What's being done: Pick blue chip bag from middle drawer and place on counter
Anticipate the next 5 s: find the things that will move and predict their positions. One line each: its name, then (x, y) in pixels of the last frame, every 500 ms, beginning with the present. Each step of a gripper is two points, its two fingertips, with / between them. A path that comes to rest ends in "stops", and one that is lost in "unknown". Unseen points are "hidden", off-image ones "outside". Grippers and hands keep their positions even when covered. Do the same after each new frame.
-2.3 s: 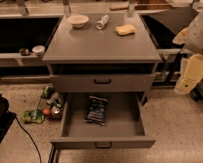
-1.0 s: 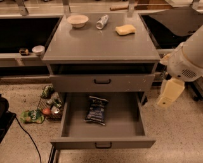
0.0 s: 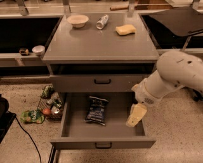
robot gripper: (132, 89)/(128, 125) (129, 91)/(127, 127) (127, 93)/(125, 127) (123, 96)/(120, 129) (118, 100)/(115, 131) (115, 103)/(110, 133) (112, 103)/(107, 131) (109, 101)/(104, 129) (105, 101)/(100, 128) (101, 102)/(96, 128) (97, 102)/(93, 128)

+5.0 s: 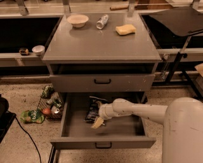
blue chip bag: (96, 110) (98, 110) (99, 111) (101, 111) (103, 110) (105, 109) (105, 110) (104, 110) (99, 109) (99, 103) (101, 96)
robot gripper: (97, 102)/(93, 128) (99, 103)/(94, 126) (101, 105)/(95, 123) (103, 106)/(97, 120) (105, 106)/(100, 119) (107, 106)/(104, 118) (106, 106)/(104, 118) (105, 106)/(103, 119) (101, 105)/(102, 119) (100, 99)/(103, 115) (102, 92)/(106, 109)

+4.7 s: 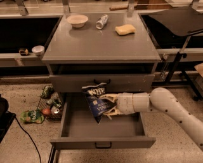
blue chip bag: (99, 102) (102, 94) (106, 86) (114, 73) (122, 60) (127, 51) (128, 45) (131, 40) (132, 38) (130, 40) (129, 42)
robot gripper: (99, 98)/(103, 114) (103, 90)/(108, 106) (107, 82)/(112, 98) (114, 70)/(120, 87) (123, 57)/(130, 75) (128, 49)/(135, 67) (129, 41)/(136, 59) (131, 35)/(139, 52) (131, 31)/(141, 47) (130, 29)/(140, 47) (129, 20)/(143, 48)

